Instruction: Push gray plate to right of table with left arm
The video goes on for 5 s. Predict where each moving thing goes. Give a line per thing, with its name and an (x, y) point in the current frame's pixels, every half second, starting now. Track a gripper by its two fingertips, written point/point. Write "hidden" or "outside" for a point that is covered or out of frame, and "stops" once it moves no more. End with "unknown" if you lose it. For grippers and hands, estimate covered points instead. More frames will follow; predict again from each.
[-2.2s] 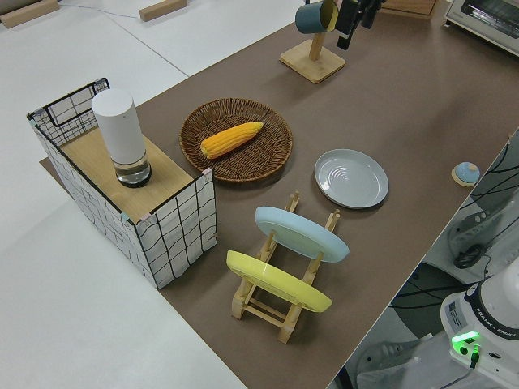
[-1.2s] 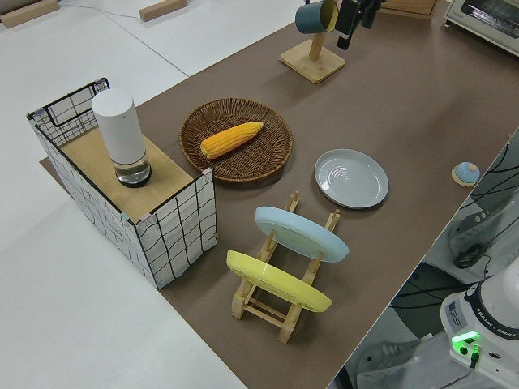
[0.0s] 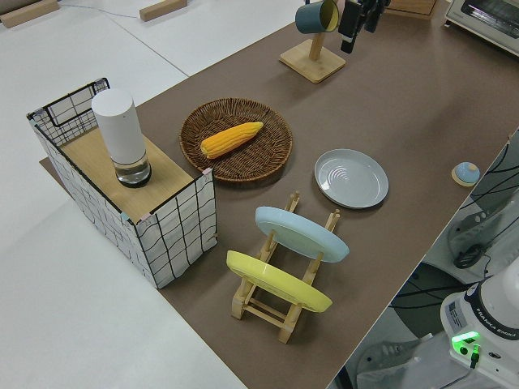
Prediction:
black robot gripper: (346, 53)/(370, 32) (347, 56)/(371, 36) (349, 82)/(371, 62) (350, 110)/(371, 90) (342, 140)/(363, 119) (333, 169)/(353, 148) (328, 193)/(347, 172) (333, 201)/(350, 183) (337, 207)/(351, 192) (341, 210)/(351, 198) (343, 211)/(350, 203)

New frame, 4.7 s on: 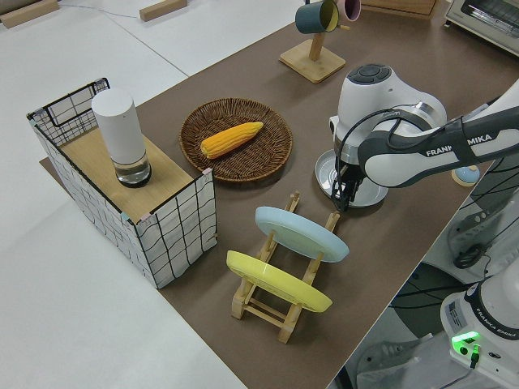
gray plate: (352, 177) (353, 177) (358, 175) (362, 173) (374, 163) (391, 147) (409, 132) (420, 119) (429, 107) (435, 97) (436, 92)
black robot gripper: (342, 211)/(351, 201) (345, 211)/(349, 206) (347, 207)/(351, 202) (351, 203)/(354, 199) (363, 192)/(366, 188) (384, 174)/(387, 170) (405, 156)/(408, 153) (418, 143)/(421, 140) (427, 131)/(431, 128) (435, 120)/(438, 117) (438, 115)/(442, 111)

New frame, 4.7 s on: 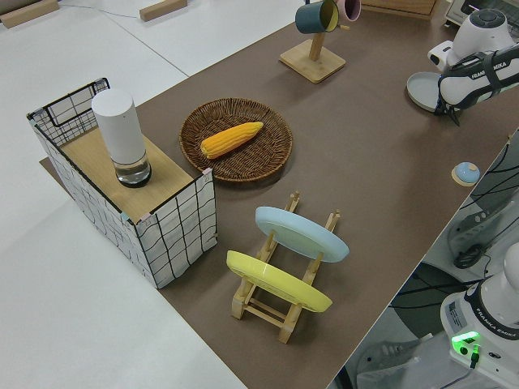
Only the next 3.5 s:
black robot gripper: (437, 115)/(440, 112) (438, 115)/(444, 110) (440, 116)/(447, 109) (432, 114)/(441, 104) (407, 107)/(418, 91) (383, 101)/(394, 78) (365, 81)/(381, 58) (352, 57)/(374, 36)

